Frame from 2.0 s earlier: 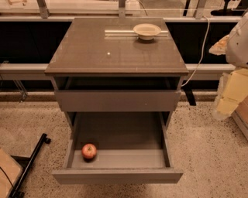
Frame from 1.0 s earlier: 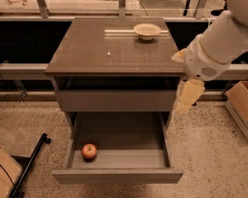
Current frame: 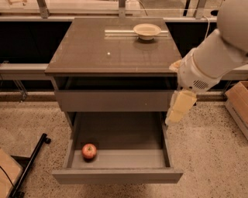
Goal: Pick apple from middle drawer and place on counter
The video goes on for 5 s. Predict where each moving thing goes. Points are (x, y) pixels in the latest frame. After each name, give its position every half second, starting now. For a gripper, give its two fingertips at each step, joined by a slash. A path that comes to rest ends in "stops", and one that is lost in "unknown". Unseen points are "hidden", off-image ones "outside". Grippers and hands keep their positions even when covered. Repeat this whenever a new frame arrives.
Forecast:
robot gripper with yellow fingers: (170, 122)/(170, 68) (146, 139)/(152, 92) (122, 137)/(131, 99) (121, 143)/(131, 107) (112, 148)/(124, 113) (100, 153)/(113, 120) (88, 159)/(102, 128) (80, 164)/(95, 135) (79, 163)/(92, 140) (82, 161)/(92, 143) (84, 158)/(91, 146)

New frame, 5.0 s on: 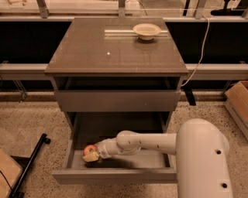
red apple: (91, 152) (102, 142) (120, 125) (132, 100) (137, 93) (141, 86) (150, 81) (151, 74) (142, 62) (128, 52) (117, 48)
robot gripper with yellow fingers: (84, 158)/(91, 146) (95, 149)/(103, 136) (112, 131)/(121, 118) (125, 107)/(134, 92) (129, 101)/(139, 86) (133, 94)/(143, 79) (141, 89)/(152, 72) (142, 83)/(153, 66) (133, 70)/(144, 54) (120, 59)/(131, 44) (109, 55)/(119, 41)

